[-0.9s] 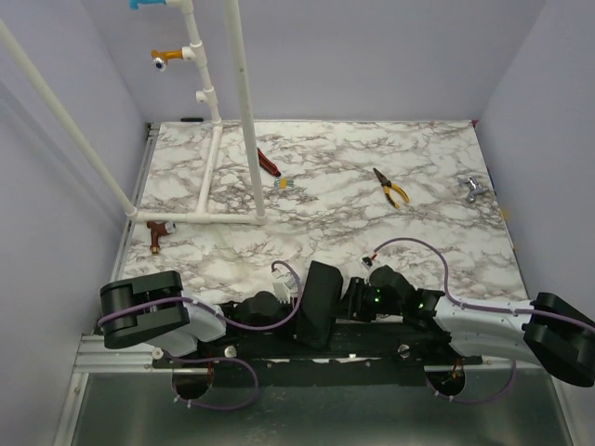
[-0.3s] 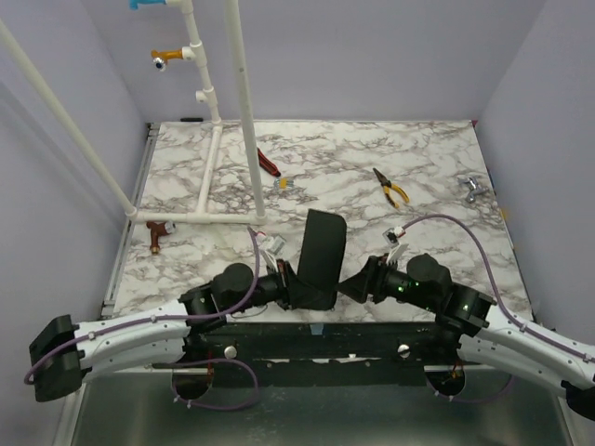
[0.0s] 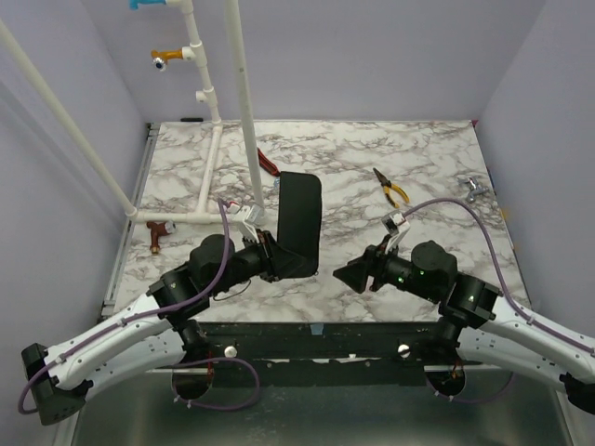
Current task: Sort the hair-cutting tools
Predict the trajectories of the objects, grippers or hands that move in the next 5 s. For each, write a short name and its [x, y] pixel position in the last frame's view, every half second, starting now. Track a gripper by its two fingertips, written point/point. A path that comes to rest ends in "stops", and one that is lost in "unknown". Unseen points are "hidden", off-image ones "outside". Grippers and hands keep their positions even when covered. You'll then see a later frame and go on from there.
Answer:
black zippered case: [298, 225] [300, 218] [301, 209] [302, 206] [303, 206] [302, 206] [301, 206] [309, 201] [315, 197] [316, 200] [315, 202]
robot's left gripper: [302, 258]/[305, 258] [295, 245]/[299, 246] [294, 247]/[297, 248] [293, 242]/[297, 244] [292, 244]/[296, 245] [292, 245]/[296, 246] [287, 250]/[291, 251] [294, 230]/[299, 233] [291, 226]/[295, 230] [292, 231]/[297, 234] [293, 233]/[298, 236]
robot's right gripper: [334, 271]/[347, 263] [305, 295]/[319, 277] [301, 271]/[319, 256] [296, 265]/[313, 251] [298, 259]/[303, 255] [302, 257]/[302, 257] [302, 262]/[313, 254] [293, 271]/[309, 255] [291, 264]/[308, 248] [286, 254]/[303, 239] [288, 250]/[293, 245]

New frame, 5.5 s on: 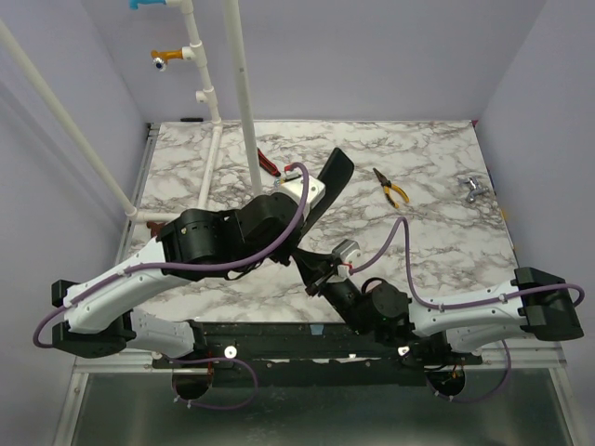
black zippered case: [314, 204] [309, 217] [304, 231] [305, 247] [306, 253] [305, 264] [302, 268] [301, 271] [302, 275] [297, 262] [317, 248]
robot's left gripper: [292, 234]/[296, 237] [290, 239]/[294, 242] [287, 259]/[291, 263] [286, 277]/[290, 280] [286, 283]/[290, 286] [286, 294]/[289, 298] [277, 293]/[280, 297] [278, 296]/[281, 300] [279, 302]/[282, 306] [279, 300]/[282, 304] [320, 266]/[323, 267]
robot's right gripper: [291, 246]/[291, 246] [299, 243]/[299, 243] [316, 236]/[316, 236] [347, 224]/[347, 224] [352, 225]/[352, 225] [350, 231]/[350, 231] [352, 240]/[352, 240] [347, 234]/[347, 234] [345, 239]/[345, 239] [335, 245]/[361, 215] [352, 249]/[384, 236]

